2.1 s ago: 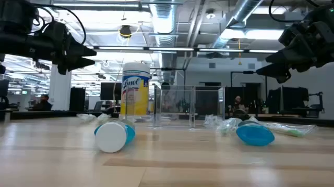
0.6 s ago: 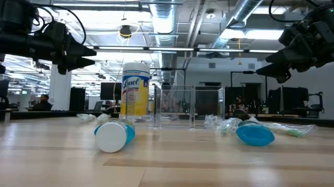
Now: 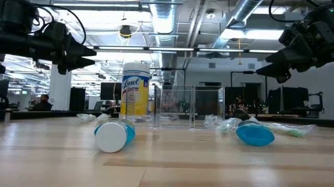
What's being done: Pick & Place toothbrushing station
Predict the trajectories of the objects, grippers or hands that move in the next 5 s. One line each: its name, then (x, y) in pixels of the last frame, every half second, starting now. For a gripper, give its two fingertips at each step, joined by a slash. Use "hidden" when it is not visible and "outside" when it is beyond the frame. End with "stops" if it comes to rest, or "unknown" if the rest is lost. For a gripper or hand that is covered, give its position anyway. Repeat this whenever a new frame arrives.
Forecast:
robot's left gripper: (95, 63)/(97, 55) (95, 63)/(97, 55) (95, 63)/(97, 56) (95, 58)/(98, 51) (95, 56)/(98, 47) (95, 52)/(97, 41) (94, 46)/(95, 32) (101, 48)/(100, 32) (136, 9)/outside (144, 23)/(140, 12) (143, 20)/(141, 11)
robot's right gripper: (265, 61)/(256, 73) (265, 61)/(256, 73) (265, 61)/(256, 73) (265, 61)/(256, 73) (265, 62)/(254, 68) (257, 15)/(250, 32) outside/(256, 19) outside/(256, 15) outside/(255, 4) (255, 1)/(249, 23) (266, 7)/(279, 35)

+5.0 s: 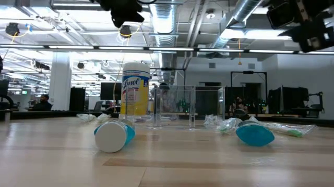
blue mouthwash bottle with white cap: (254, 133) (254, 133) (254, 133) (254, 133) (254, 133) (254, 133) (254, 133) (254, 133) (251, 133) (243, 117) (230, 80)
robot's left gripper: (143, 20)/(141, 11) (142, 21)/(141, 13) (136, 5)/outside (136, 6)/outside (139, 15)/(137, 8) (140, 16)/(139, 9) (140, 16)/(138, 9) (141, 17)/(139, 10) (139, 18)/(137, 12) (138, 25)/(137, 20) (139, 24)/(137, 18)
robot's right gripper: (266, 7)/(279, 35) (259, 17)/(307, 33) (197, 15)/(244, 25) (230, 43)/(281, 43) (221, 98)/(264, 97) (234, 124)/(263, 123) (239, 118)/(266, 116) (236, 126)/(262, 124) (228, 140)/(252, 140) (230, 139)/(242, 140) (209, 63)/(219, 66)

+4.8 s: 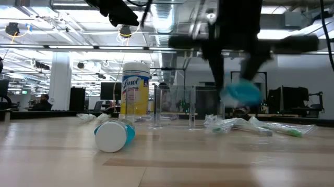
blue mouthwash bottle with white cap: (240, 94) (216, 58) (192, 23) (172, 4) (161, 13) (160, 45) (165, 60) (171, 76) (170, 78) (169, 80) (169, 88)
robot's left gripper: (139, 24)/(137, 19) (139, 23)/(138, 17) (139, 23)/(138, 17) (139, 27)/(139, 23) (141, 37)/(142, 34) (150, 52)/(151, 51) (152, 49)/(153, 47) (153, 48)/(154, 47) stops
robot's right gripper: (222, 104)/(233, 105) (186, 13)/(193, 17) (176, 4)/(182, 8) outside (156, 3)/(163, 6) (157, 40)/(164, 41) (169, 60)/(176, 62) (165, 62)/(172, 63) (164, 65)/(171, 66) (163, 67)/(170, 68) (163, 72)/(170, 72)

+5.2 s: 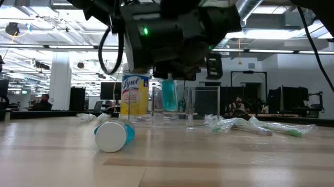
blue mouthwash bottle with white cap: (169, 91) (171, 97) (172, 102) stops
robot's left gripper: (154, 47)/(154, 44) (154, 47)/(155, 44) (154, 46)/(155, 43) (154, 46)/(155, 43) (135, 65)/(134, 59) (80, 28)/(60, 10) (60, 29)/(20, 20) (104, 23)/(59, 22) (112, 56)/(73, 62) (124, 61)/(93, 64) (120, 59)/(85, 64)
robot's right gripper: (164, 78)/(170, 79) (165, 85)/(171, 86) (155, 85)/(180, 87) (160, 50)/(182, 54) outside outside outside outside outside outside outside

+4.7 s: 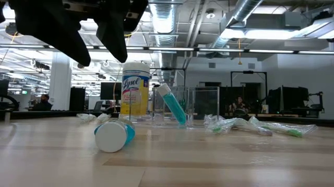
blue mouthwash bottle with white cap: (115, 135) (115, 135) (127, 134) (138, 132) (141, 132) (141, 132) (136, 133) (142, 81) (156, 2) hidden (170, 25)
robot's left gripper: (123, 61)/(92, 64) (123, 59)/(88, 65) (106, 123)/(61, 135) (147, 92)/(112, 101) (155, 116)/(126, 126) (175, 92)/(143, 100) (166, 134)/(135, 144) (160, 130)/(148, 133) outside outside outside

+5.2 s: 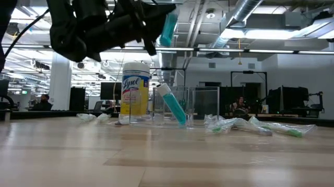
blue mouthwash bottle with white cap: (170, 25) (172, 49) (176, 61) (177, 70) (173, 90) (173, 102) stops
robot's left gripper: (177, 14)/(175, 8) (177, 29)/(177, 25) (186, 45)/(185, 41) (185, 59)/(184, 56) (187, 62)/(183, 54) (177, 4)/outside outside outside outside (126, 0)/outside (131, 13)/(127, 3)
robot's right gripper: outside outside outside outside outside outside outside (196, 20)/(215, 25) (187, 86)/(204, 91) (199, 104)/(216, 107) (201, 115)/(218, 119)

